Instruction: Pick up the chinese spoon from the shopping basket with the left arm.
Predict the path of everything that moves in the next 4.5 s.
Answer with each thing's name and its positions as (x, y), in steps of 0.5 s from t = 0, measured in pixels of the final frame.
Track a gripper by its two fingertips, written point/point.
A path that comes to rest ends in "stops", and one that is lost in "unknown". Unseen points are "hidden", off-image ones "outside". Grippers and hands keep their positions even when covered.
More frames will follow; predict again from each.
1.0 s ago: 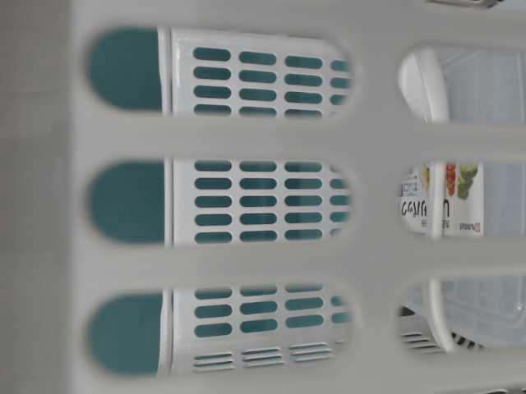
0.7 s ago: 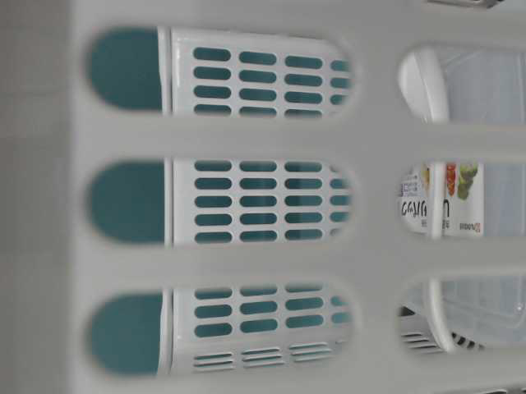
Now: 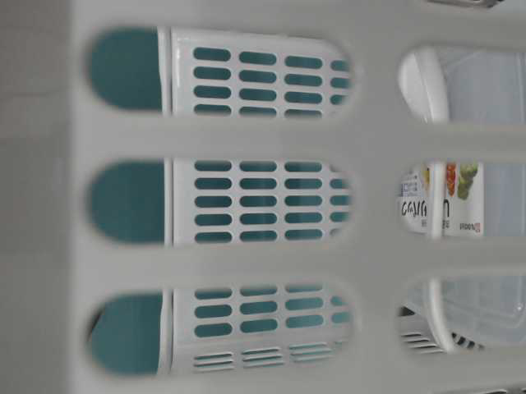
white chinese spoon: (431, 176) (431, 176) (431, 176) (436, 175) (442, 174) (195, 168) (96, 353) stops
black robot gripper: (49, 271)/(100, 312) (218, 214)/(185, 267) (411, 177)/(394, 193) (436, 171)/(422, 172) (462, 166)/(450, 152) (233, 167)/(217, 156) outside outside outside outside

